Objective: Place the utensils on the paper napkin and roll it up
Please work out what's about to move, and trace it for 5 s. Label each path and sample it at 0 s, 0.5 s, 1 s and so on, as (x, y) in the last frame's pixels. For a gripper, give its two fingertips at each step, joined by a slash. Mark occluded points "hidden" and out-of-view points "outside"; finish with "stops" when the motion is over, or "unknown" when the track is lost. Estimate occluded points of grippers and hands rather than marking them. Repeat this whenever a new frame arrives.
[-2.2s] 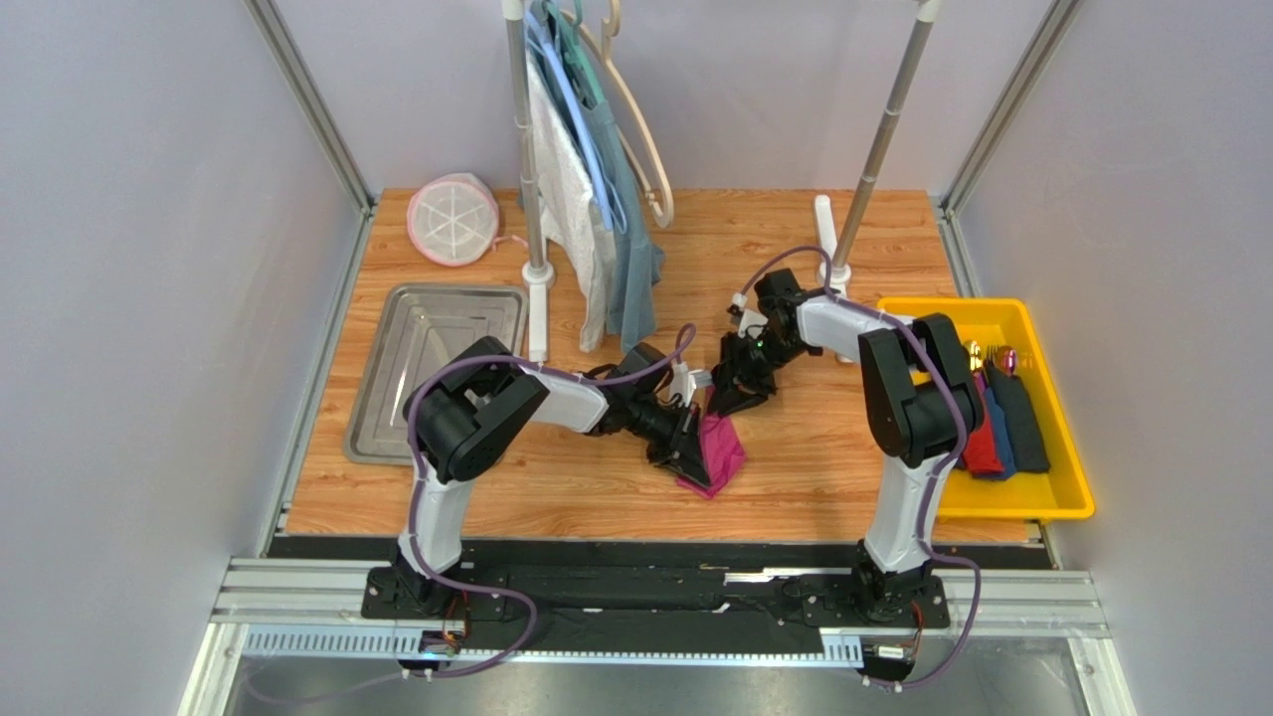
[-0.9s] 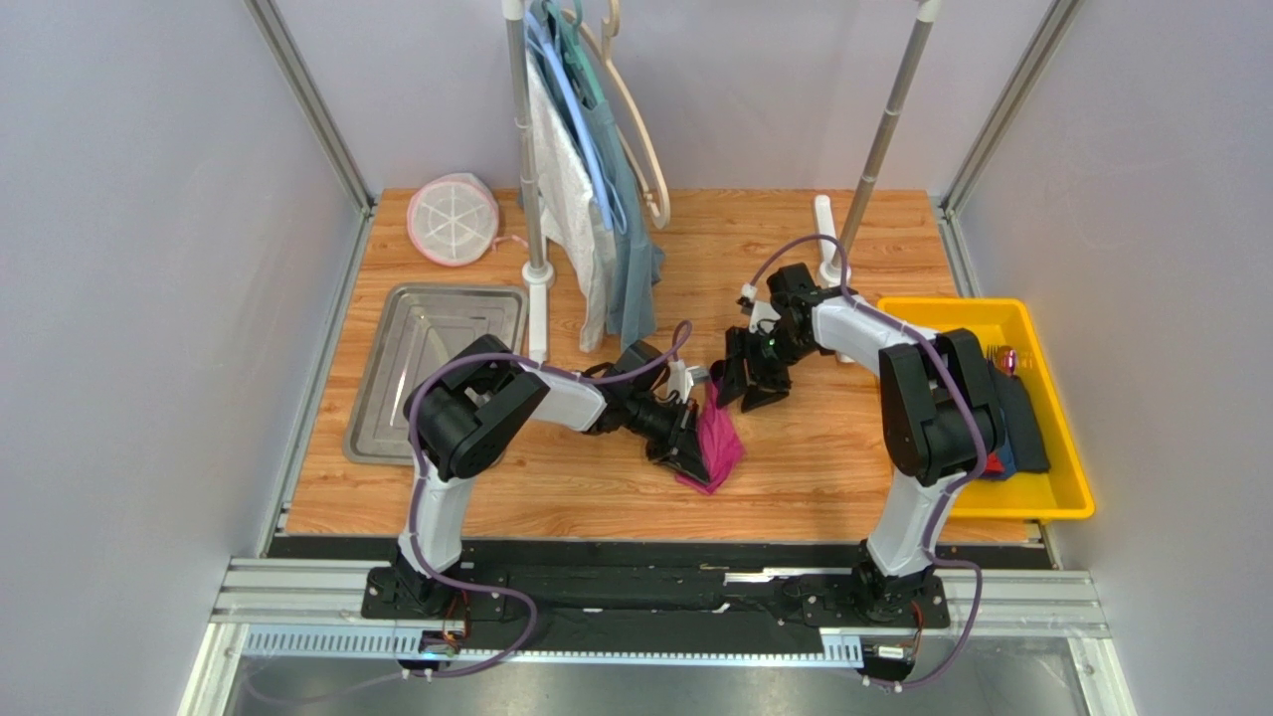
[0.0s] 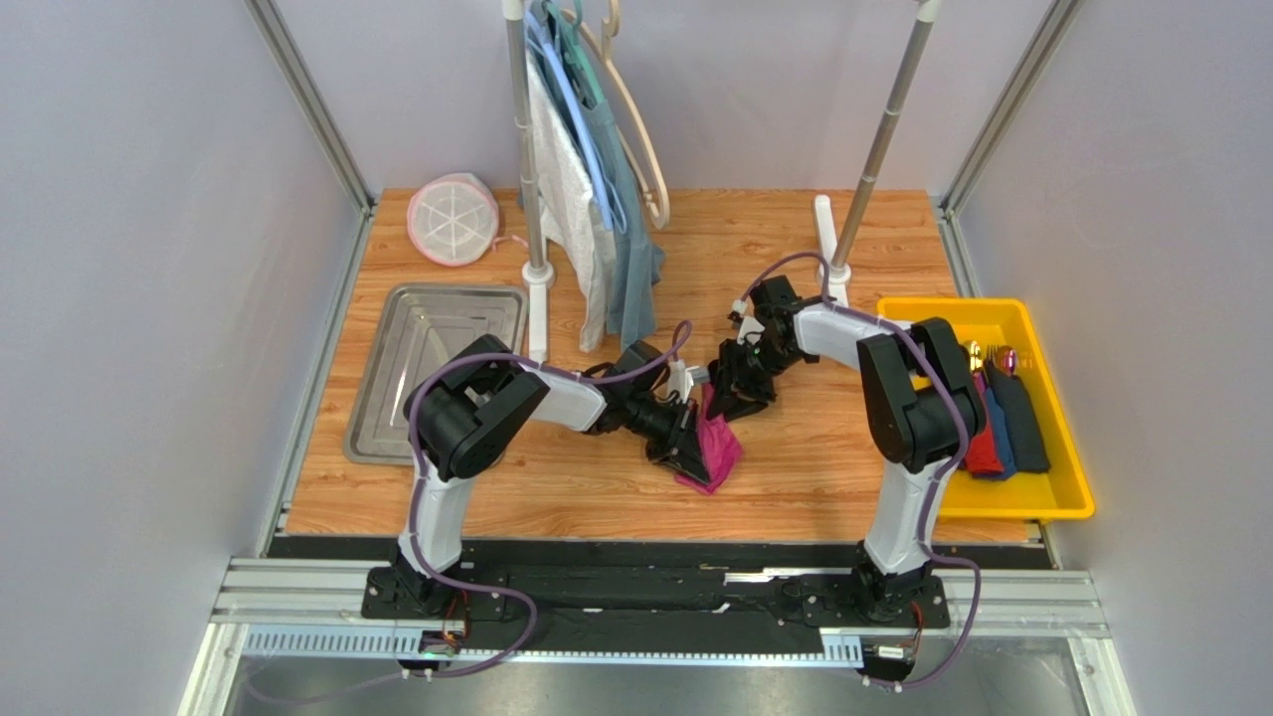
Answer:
pink napkin roll with purple spoon: (714, 440) (712, 438) (728, 432) (739, 406) (734, 380) (724, 383) (722, 388) (722, 388) (714, 389) (702, 387) (694, 385)
robot's left gripper: (708, 479)/(708, 479) (698, 469)/(706, 469) (688, 440)/(704, 451) (675, 392)/(695, 428) (652, 360)/(668, 407) (683, 373)/(695, 412) (707, 357)/(719, 389) (717, 371)/(723, 397) (722, 385)/(722, 385) (698, 379)/(698, 379) (692, 383)/(692, 383)
robot's right gripper: (710, 418)/(720, 421) (719, 420)/(719, 420) (731, 409)/(731, 409) (739, 386)/(739, 386) (735, 345)/(735, 345) (718, 371)/(718, 371) (716, 372)/(716, 372) (716, 371)/(716, 371) (719, 371)/(720, 369) (729, 407)/(749, 373) (742, 403)/(742, 403)

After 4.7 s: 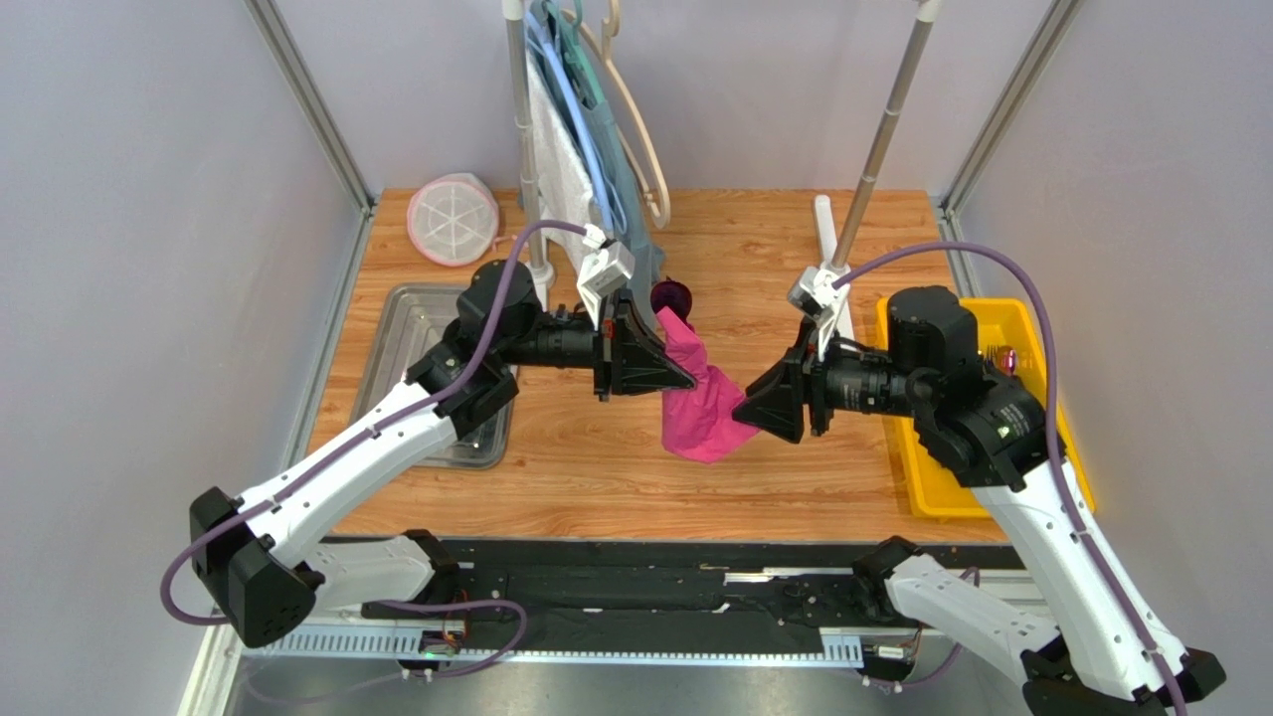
pink napkin roll with purple spoon: (698, 386) (692, 384) (686, 374) (684, 340) (682, 325) (680, 318) (682, 322) (736, 257) (751, 245) (752, 310) (737, 408)
robot's left gripper: (695, 378)/(695, 378) (692, 386)/(692, 386) (701, 389)/(701, 389) (681, 328)/(681, 328) (689, 317)/(689, 317) (700, 318)/(700, 318) (701, 321)/(701, 323) (661, 300)/(685, 310) (670, 282)/(692, 296) (614, 262)/(639, 282) (651, 324)/(660, 345)
robot's right gripper: (734, 412)/(745, 393) (736, 397)/(736, 397) (688, 394)/(691, 387) (739, 353)/(769, 327) (693, 352)/(721, 322) (673, 373)/(682, 356) (676, 373)/(678, 368) (740, 305)/(745, 301) (779, 282)/(784, 278) (794, 298)/(798, 294) (748, 368)/(750, 365)

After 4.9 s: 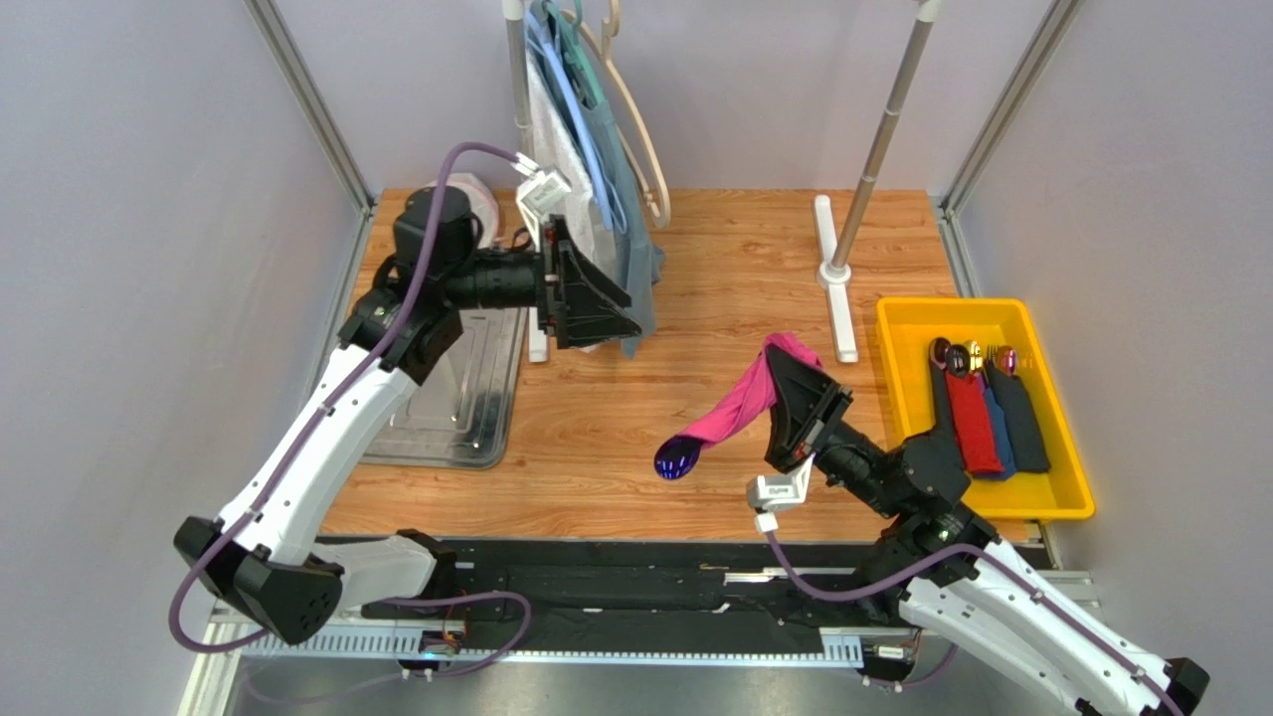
pink napkin roll with purple spoon: (740, 402) (721, 437) (711, 453) (710, 452) (695, 445) (673, 432) (656, 442) (666, 437) (686, 423) (693, 417) (709, 397)
robot's left gripper: (633, 303)/(644, 328) (696, 388)/(711, 405) (713, 415)/(727, 424) (722, 433)/(729, 436) (719, 440)/(719, 440) (683, 436)/(683, 436) (662, 429)/(662, 429) (674, 466)/(674, 466) (697, 439)/(697, 439) (705, 434)/(705, 434) (710, 415)/(703, 422)
robot's right gripper: (759, 356)/(761, 353) (728, 391)/(728, 389) (716, 400)/(716, 398) (718, 395)/(719, 393) (727, 411)/(728, 404) (757, 440)/(770, 377) (742, 470)/(770, 413) (707, 468)/(724, 449) (691, 458)/(695, 450) (693, 465)/(694, 465) (705, 447)/(706, 447)

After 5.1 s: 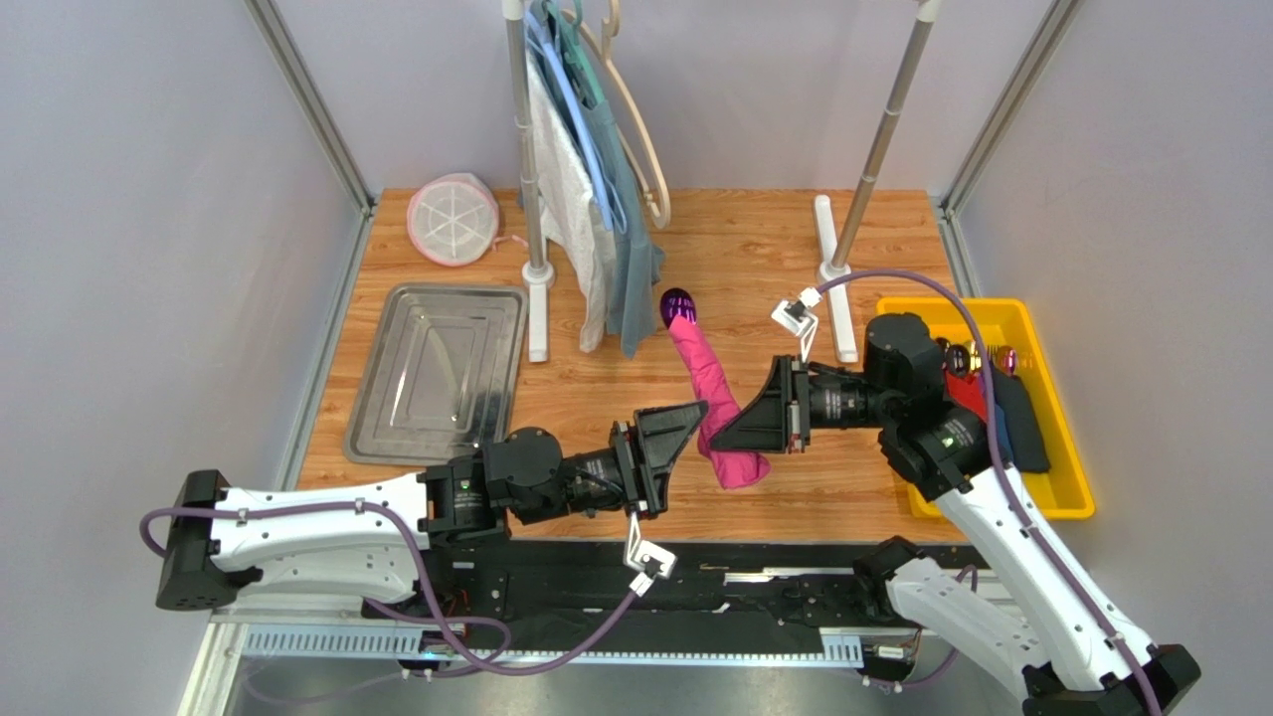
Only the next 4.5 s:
pink napkin roll with purple spoon: (712, 394) (828, 325) (970, 365) (944, 401) (924, 421) stops
robot's left gripper: (708, 409)/(700, 418) (678, 394)/(670, 418) (659, 403)/(651, 438) (657, 412)/(648, 450) (656, 414)/(647, 453) (659, 411)/(650, 450) (659, 410)/(650, 450) (642, 374)/(640, 429) (527, 303)/(568, 334) (469, 376)/(514, 384)
robot's right gripper: (710, 440)/(710, 440) (823, 366)/(824, 366) (967, 397)/(969, 397) (940, 431)/(942, 432) (915, 450)/(916, 451) (908, 450)/(920, 459) (914, 443)/(941, 455) (910, 402)/(961, 409) (783, 340)/(830, 319) (778, 400)/(831, 379)

